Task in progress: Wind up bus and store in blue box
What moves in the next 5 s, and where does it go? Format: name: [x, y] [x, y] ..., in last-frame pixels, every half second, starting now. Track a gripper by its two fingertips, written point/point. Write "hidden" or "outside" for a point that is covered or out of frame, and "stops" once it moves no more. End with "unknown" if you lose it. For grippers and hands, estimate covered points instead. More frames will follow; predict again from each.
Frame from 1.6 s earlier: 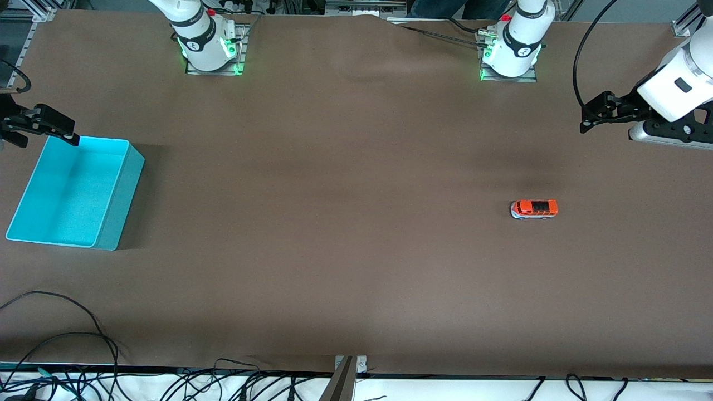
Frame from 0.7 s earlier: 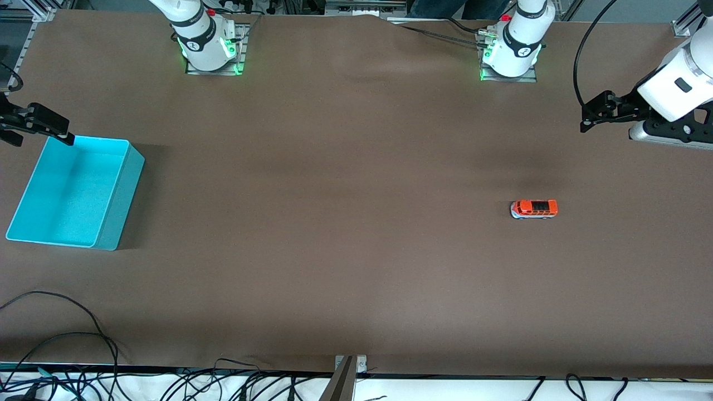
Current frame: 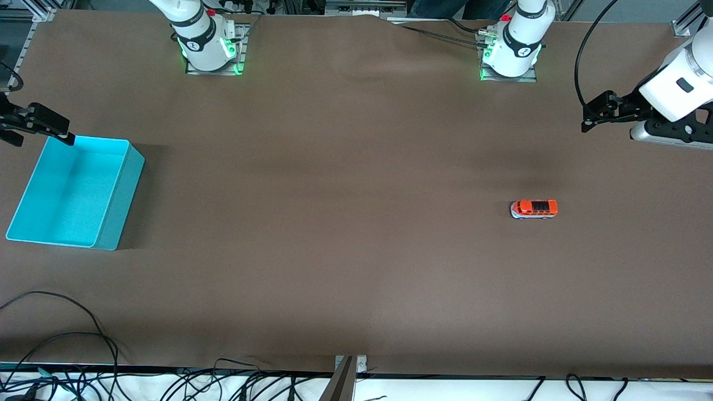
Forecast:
robot's left gripper: [585, 128]/[629, 134] [585, 128]/[629, 134] [585, 128]/[629, 134] [585, 128]/[629, 134] [586, 128]/[630, 134] [586, 128]/[630, 134] [588, 129]/[632, 135] [581, 137]/[622, 153] [574, 158]/[604, 185] [558, 174]/[574, 204] [542, 189]/[551, 217]

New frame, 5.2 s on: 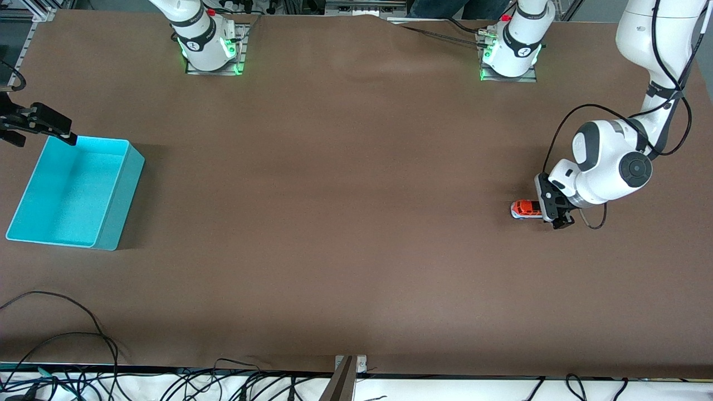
orange toy bus: [534, 208] [534, 208] [534, 208] [534, 208] [534, 208] [534, 209] [543, 209] [563, 207] [578, 204] [590, 203] [601, 201]
robot's left gripper: [540, 192]/[547, 220] [538, 196]/[543, 224] [536, 197]/[541, 224] [533, 199]/[535, 222] [532, 203]/[534, 218] [532, 203]/[533, 218] [541, 202]/[543, 218] [562, 201]/[563, 216] [577, 198]/[579, 214] [592, 196]/[594, 211] [603, 195]/[605, 210]

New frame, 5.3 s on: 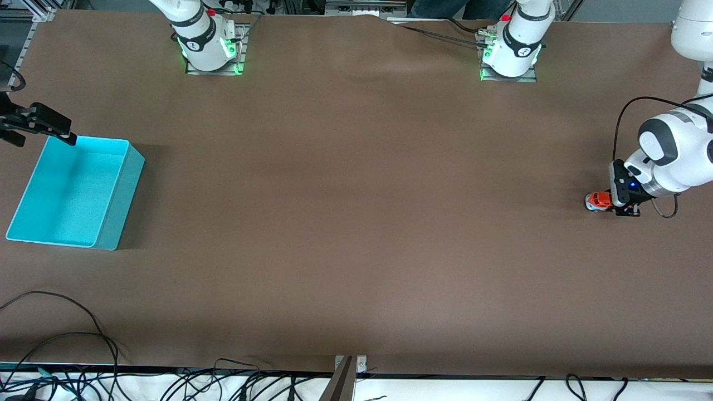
orange toy bus: [607, 200] [608, 200] [602, 199] [555, 197] [433, 189] [311, 181] [234, 177] [188, 175] [159, 174] stops
robot's left gripper: [608, 195]/[610, 210] [609, 195]/[611, 210] [612, 184]/[615, 211] [636, 181]/[643, 212] [627, 184]/[646, 215] [609, 179]/[637, 206] [587, 171]/[622, 194] [594, 154]/[636, 171] [592, 137]/[641, 145] [600, 120]/[653, 127] [598, 124]/[648, 128]

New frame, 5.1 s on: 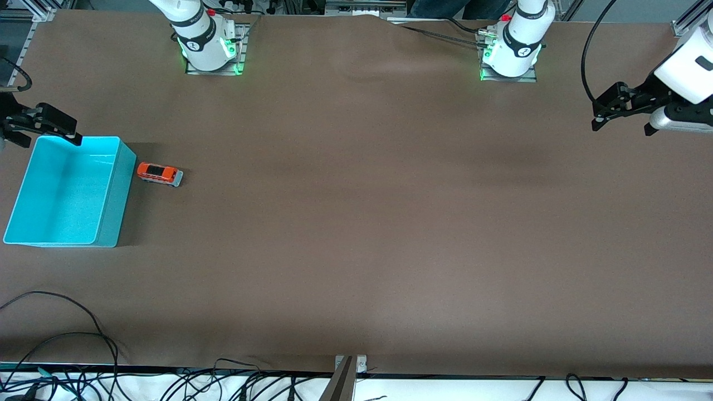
robot's left gripper: [595, 127]/[643, 131] [605, 130]/[652, 133] [604, 129]/[652, 132] [605, 128]/[653, 131] [607, 128]/[656, 131] [604, 130]/[652, 134] [601, 134]/[648, 137] [610, 135]/[658, 137] [611, 136]/[659, 137] [610, 137]/[658, 138] [607, 141]/[653, 142]
robot's right gripper: [31, 143]/[78, 141] [50, 164]/[93, 163] [64, 170]/[104, 170] [95, 164]/[131, 163] [123, 163]/[155, 163] [138, 155]/[166, 164] [140, 155]/[156, 177] [144, 159]/[152, 185] [152, 161]/[158, 186] [158, 164]/[165, 188] [158, 172]/[162, 187]

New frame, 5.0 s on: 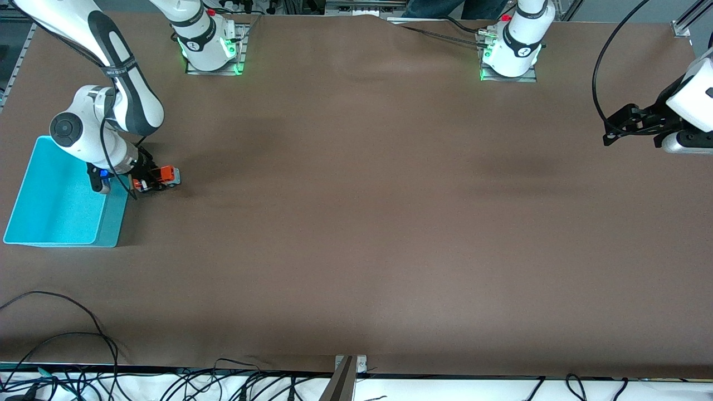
orange toy bus: [156, 178] [142, 168] [110, 156] [78, 157] [74, 166] [71, 175] stops
robot's left gripper: [607, 141]/[653, 142] [607, 141]/[653, 142] [605, 138]/[651, 140] [602, 136]/[648, 138] [604, 134]/[650, 136] [607, 130]/[654, 132] [607, 130]/[654, 132] [599, 131]/[646, 134] [593, 131]/[638, 135] [589, 127]/[633, 130] [592, 113]/[637, 117]
robot's right gripper: [158, 172]/[162, 187] [144, 161]/[152, 176] [101, 153]/[117, 163] [63, 150]/[83, 155] [44, 164]/[65, 166] [60, 176]/[79, 178] [64, 180]/[88, 181] [52, 175]/[86, 177] [41, 156]/[79, 156] [35, 131]/[71, 133] [20, 103]/[57, 108]

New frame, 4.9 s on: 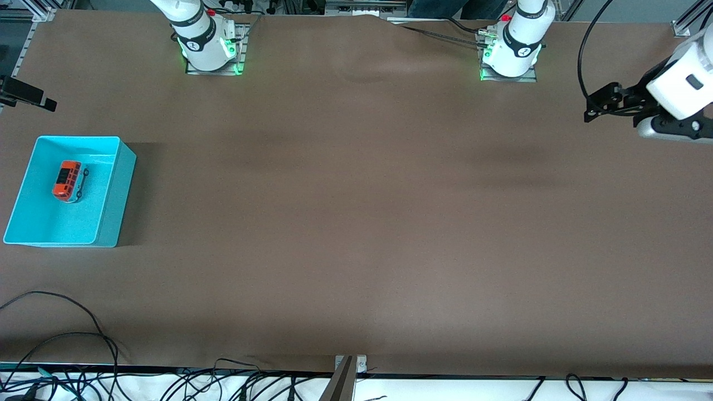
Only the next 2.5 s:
robot's left gripper: [588, 117]/[632, 122] [610, 134]/[653, 135] [615, 155]/[659, 155] [603, 156]/[647, 158] [593, 155]/[637, 158] [591, 153]/[636, 156]
robot's right gripper: [18, 103]/[54, 107] [52, 109]/[90, 112] [80, 124]/[124, 127] [69, 128]/[112, 129] [68, 128]/[109, 129] [61, 128]/[103, 129]

